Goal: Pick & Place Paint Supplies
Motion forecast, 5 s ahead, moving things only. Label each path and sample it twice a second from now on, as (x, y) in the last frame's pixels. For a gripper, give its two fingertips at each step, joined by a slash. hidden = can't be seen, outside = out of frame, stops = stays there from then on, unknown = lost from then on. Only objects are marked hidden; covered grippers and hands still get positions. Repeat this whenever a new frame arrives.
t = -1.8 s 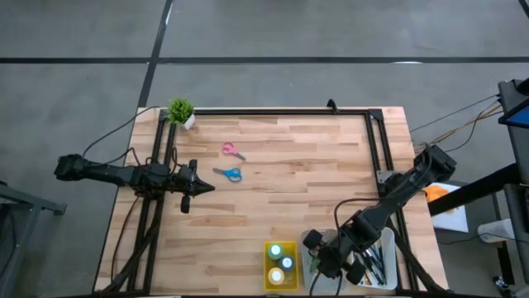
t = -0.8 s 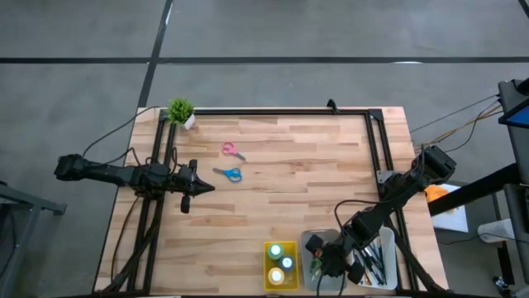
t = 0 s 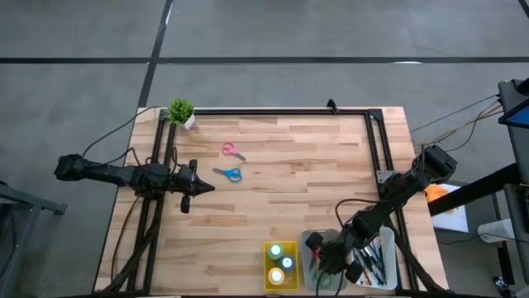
robot's right gripper: (322, 273)/(320, 271) (318, 269)/(316, 266) (306, 242)/(304, 238) (297, 224)/(296, 221) (287, 206)/(286, 202) (264, 193)/(263, 189) (255, 181)/(255, 177) (276, 163)/(276, 160) (292, 159)/(293, 155) stops

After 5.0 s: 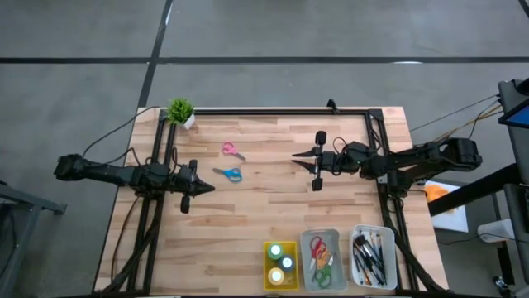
robot's left gripper: (215, 189)/(215, 189) (215, 189)/(215, 189) (215, 176)/(215, 176) (230, 176)/(230, 176) (236, 175)/(236, 175) (236, 172)/(240, 180) (238, 169)/(243, 177) (237, 172)/(243, 179) (236, 174)/(242, 181) (238, 175)/(243, 182) (238, 178)/(243, 184)

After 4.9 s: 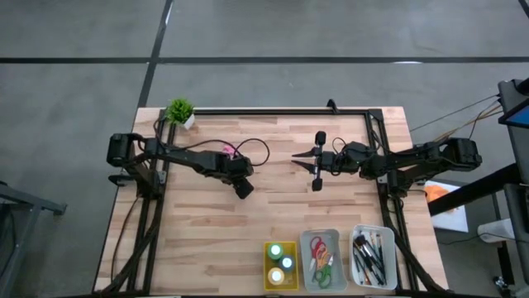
robot's left gripper: (239, 177)/(244, 183) (239, 179)/(243, 185) (238, 179)/(243, 185) (240, 181)/(241, 183) (244, 181)/(244, 181) (262, 174)/(262, 174) (280, 177)/(280, 177) (281, 177)/(281, 178) (279, 180)/(279, 180) (280, 182)/(280, 185) (281, 181)/(282, 186)

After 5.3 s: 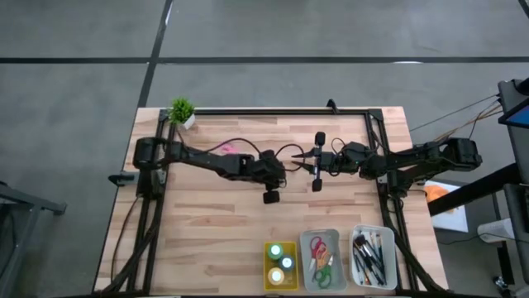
robot's left gripper: (283, 177)/(283, 182) (264, 169)/(265, 175) (228, 163)/(229, 169) (219, 165)/(219, 171) stops

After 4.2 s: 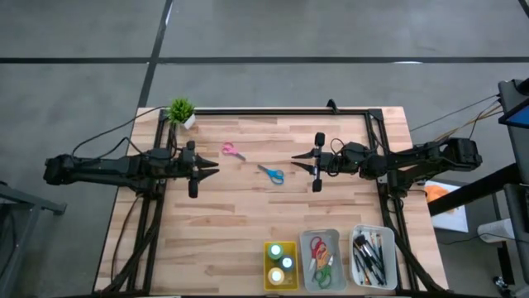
robot's right gripper: (291, 161)/(291, 158) (291, 162)/(291, 158) (287, 170)/(287, 167) (276, 185)/(276, 183) (274, 187)/(274, 183) (278, 189)/(279, 182) (277, 187)/(277, 180) (277, 187)/(278, 180) (280, 187)/(281, 182) (281, 183)/(281, 183) (282, 179)/(282, 179)

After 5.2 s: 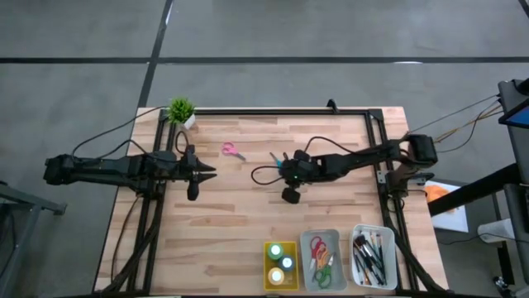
blue-handled scissors: (281, 166) (291, 189) (301, 213) (312, 237) (317, 244) (323, 252) (324, 255) (324, 257) hidden hidden (324, 261)
robot's right gripper: (282, 178)/(283, 177) (295, 190)/(296, 189) (311, 225)/(311, 224) (310, 249)/(310, 248) (312, 267)/(313, 267) (315, 272)/(316, 272) (318, 272)/(318, 271) (316, 273)/(320, 269) (314, 273)/(318, 268) (316, 247)/(320, 241) (310, 213)/(313, 207)

